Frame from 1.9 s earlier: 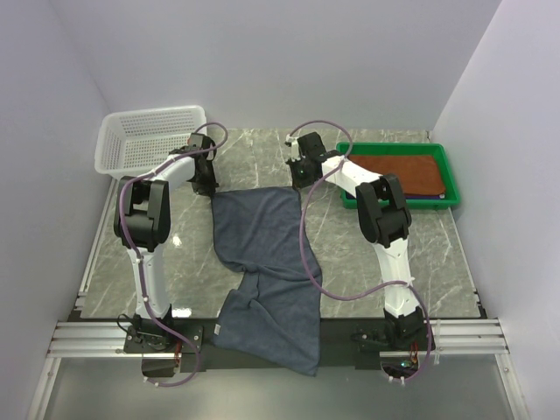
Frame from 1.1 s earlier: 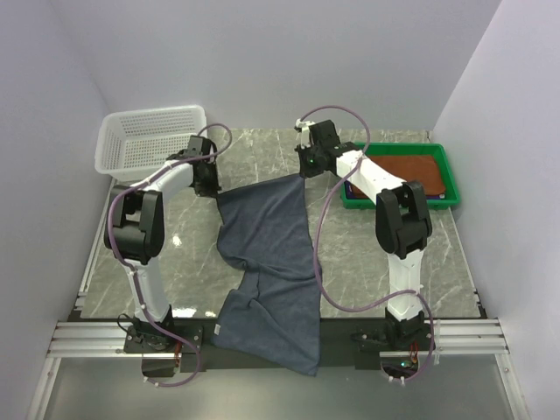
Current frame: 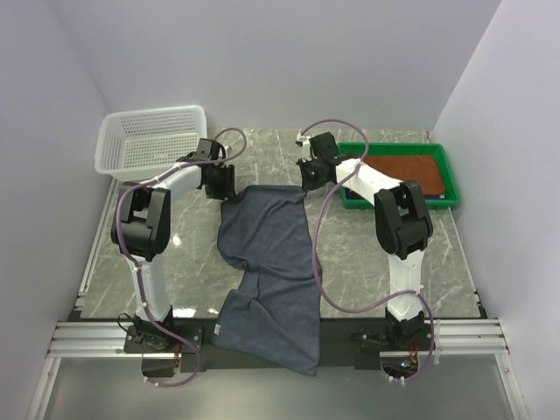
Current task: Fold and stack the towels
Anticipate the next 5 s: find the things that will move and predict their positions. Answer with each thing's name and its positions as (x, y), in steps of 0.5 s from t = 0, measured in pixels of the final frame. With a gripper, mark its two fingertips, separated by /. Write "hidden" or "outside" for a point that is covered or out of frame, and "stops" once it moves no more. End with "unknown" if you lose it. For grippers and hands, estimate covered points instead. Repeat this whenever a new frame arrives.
dark blue towel: (270, 276) (270, 276) (270, 275) (272, 264) (274, 253) (272, 225) (270, 210) (270, 217) (270, 225) (270, 239) (270, 246)
robot's left gripper: (225, 199)/(236, 198) (229, 196)/(239, 196) (229, 192)/(235, 192) (230, 190)/(230, 190) (225, 167)/(225, 167) (223, 115)/(223, 115) (221, 116)/(221, 116) (216, 123)/(216, 123) (213, 149)/(213, 149) (212, 186)/(212, 186) (214, 235)/(214, 235)
robot's right gripper: (304, 188)/(304, 188) (303, 189)/(303, 189) (303, 189)/(303, 189) (303, 189)/(303, 189) (315, 152)/(315, 152) (318, 120)/(318, 120) (317, 108)/(317, 108) (316, 123)/(316, 123) (323, 147)/(323, 147) (326, 186)/(326, 186) (317, 227)/(317, 227)

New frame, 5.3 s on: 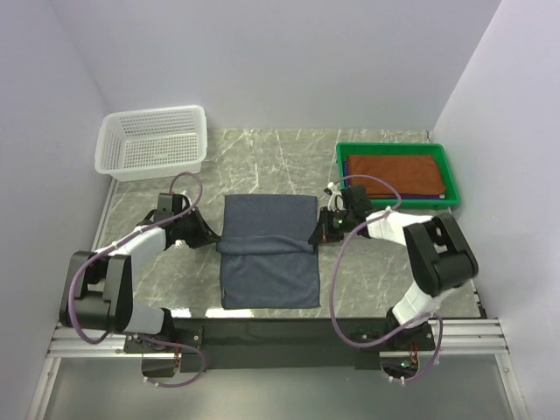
dark blue towel: (270, 248) (272, 232) (274, 222) (274, 222) (274, 224) (275, 226) (275, 228) (275, 230) stops
robot's left gripper: (219, 238)/(219, 238) (222, 225)/(222, 225) (219, 193)/(219, 193) (221, 199)/(221, 199) (221, 241)/(221, 241) (219, 222)/(219, 222) (223, 241)/(223, 241) (228, 263)/(228, 263) (224, 263)/(232, 259) (212, 260)/(235, 249) (181, 222)/(210, 215)
robot's right gripper: (309, 241)/(309, 241) (312, 213)/(312, 213) (319, 187)/(319, 187) (329, 181)/(329, 181) (328, 222)/(328, 222) (327, 207)/(327, 207) (333, 222)/(333, 222) (331, 241)/(331, 241) (331, 241)/(334, 242) (310, 241)/(323, 237) (271, 254)/(279, 241)

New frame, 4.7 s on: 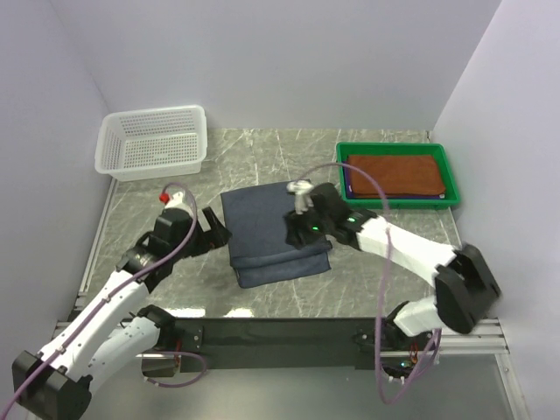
dark blue towel: (275, 233) (275, 233) (274, 234) (274, 235) (274, 235) (274, 235) (275, 235) (274, 226) (273, 213) stops
robot's left gripper: (204, 242)/(230, 233) (173, 220)/(203, 212) (172, 219)/(202, 212) (174, 220)/(204, 213) (206, 249)/(229, 239) (221, 249)/(236, 240) (234, 210)/(243, 206) (236, 188)/(245, 184) (220, 186)/(241, 174) (216, 250)/(233, 240) (223, 246)/(237, 235)
robot's right gripper: (287, 241)/(300, 232) (269, 261)/(277, 248) (270, 278)/(275, 264) (280, 302)/(283, 292) (306, 245)/(318, 240) (320, 241)/(330, 242) (301, 211)/(306, 212) (297, 195)/(302, 197) (304, 184)/(318, 189) (318, 224)/(332, 231) (317, 222)/(329, 231)

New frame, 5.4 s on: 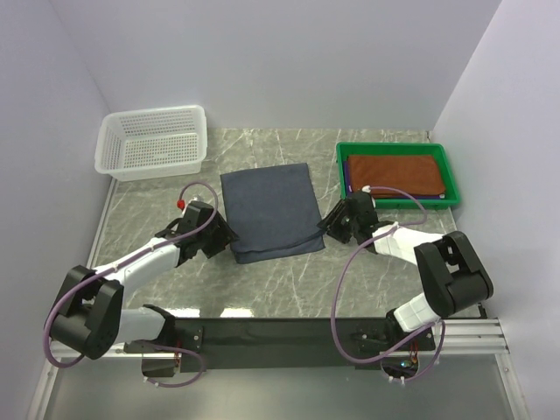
dark blue towel: (272, 213) (272, 213) (272, 213) (272, 212) (272, 212) (272, 213) (272, 213) (272, 213) (271, 223) stops
robot's left gripper: (225, 247)/(238, 237) (227, 247)/(238, 239) (231, 249)/(236, 245) (232, 244)/(232, 244) (231, 244)/(233, 243) (231, 245)/(232, 244) (231, 245)/(231, 245) (229, 238)/(229, 238) (230, 270)/(230, 270) stops
robot's right gripper: (319, 224)/(328, 231) (324, 233)/(325, 234) (324, 234)/(324, 234) (324, 234)/(324, 234) (324, 234)/(324, 234) (324, 234)/(324, 235) (325, 233)/(325, 233) (326, 224)/(326, 224) (327, 247)/(327, 247) stops

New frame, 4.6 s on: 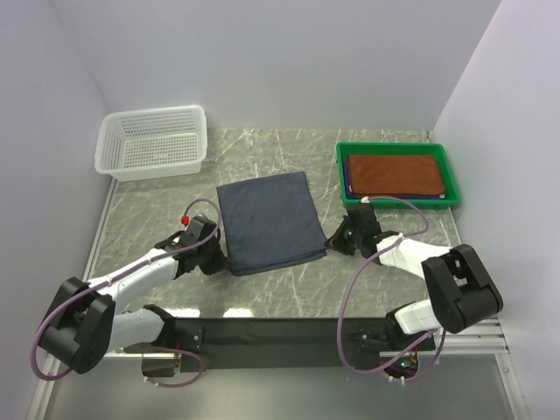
dark blue towel: (271, 223) (271, 226) (272, 228) (272, 228) (272, 229) (274, 234) stops
robot's left gripper: (229, 265)/(229, 265) (230, 272)/(230, 272) (223, 281)/(238, 273) (241, 257)/(250, 252) (241, 276)/(246, 274) (231, 280)/(238, 276) (230, 221)/(240, 215) (236, 205)/(240, 203) (222, 204)/(238, 197) (209, 174)/(236, 174) (204, 186)/(230, 191)
robot's right gripper: (327, 243)/(327, 243) (329, 247)/(329, 247) (330, 245)/(338, 249) (313, 237)/(320, 240) (312, 255)/(317, 258) (322, 269)/(326, 273) (314, 204)/(319, 207) (301, 198)/(306, 200) (310, 197)/(316, 199) (303, 165)/(318, 157) (312, 187)/(319, 181)

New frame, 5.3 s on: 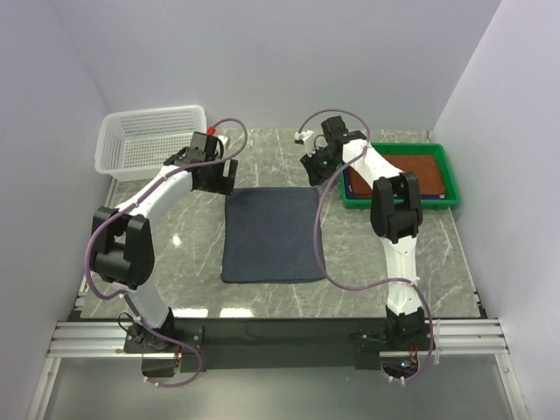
dark blue towel: (273, 235) (273, 235) (273, 235) (273, 235) (273, 235) (272, 235) (271, 232) (274, 224) (276, 220) (276, 230) (276, 237)
robot's left gripper: (204, 186)/(230, 191) (205, 186)/(231, 192) (209, 187)/(233, 193) (219, 181)/(232, 187) (225, 190)/(234, 194) (228, 190)/(233, 192) (231, 189)/(231, 189) (228, 177)/(228, 177) (229, 183)/(229, 183) (228, 208)/(228, 208) (227, 229)/(227, 229)
robot's right gripper: (311, 185)/(316, 180) (311, 193)/(315, 189) (311, 192)/(311, 192) (311, 192)/(311, 192) (311, 192)/(311, 192) (311, 192)/(311, 192) (312, 190)/(312, 190) (318, 172)/(318, 172) (322, 176)/(322, 176) (325, 196)/(325, 196) (328, 222)/(328, 222)

